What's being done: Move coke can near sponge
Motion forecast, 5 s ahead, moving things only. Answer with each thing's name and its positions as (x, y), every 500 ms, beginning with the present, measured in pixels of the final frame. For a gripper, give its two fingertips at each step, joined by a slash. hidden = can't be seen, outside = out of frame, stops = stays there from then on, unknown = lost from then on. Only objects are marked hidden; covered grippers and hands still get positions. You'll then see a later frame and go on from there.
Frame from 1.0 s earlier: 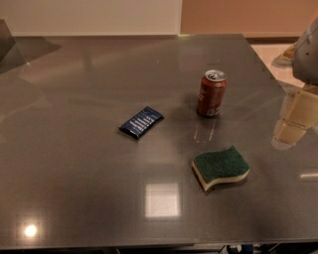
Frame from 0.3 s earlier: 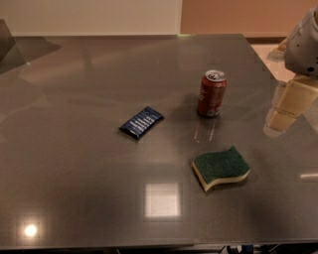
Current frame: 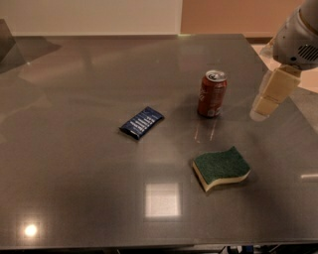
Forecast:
red coke can: (212, 94) (212, 94) (212, 94) (212, 94) (212, 94) (212, 93) (212, 97) (213, 102) (214, 112) (216, 119) (218, 127)
robot gripper with beige fingers: (256, 117)/(261, 54) (239, 105)/(250, 52) (224, 101)/(237, 57) (215, 106)/(227, 63) (211, 103)/(221, 68) (208, 97)/(215, 74) (209, 98)/(214, 77) (211, 104)/(216, 81) (212, 114)/(217, 87) (215, 123)/(219, 94) (217, 132)/(220, 100)

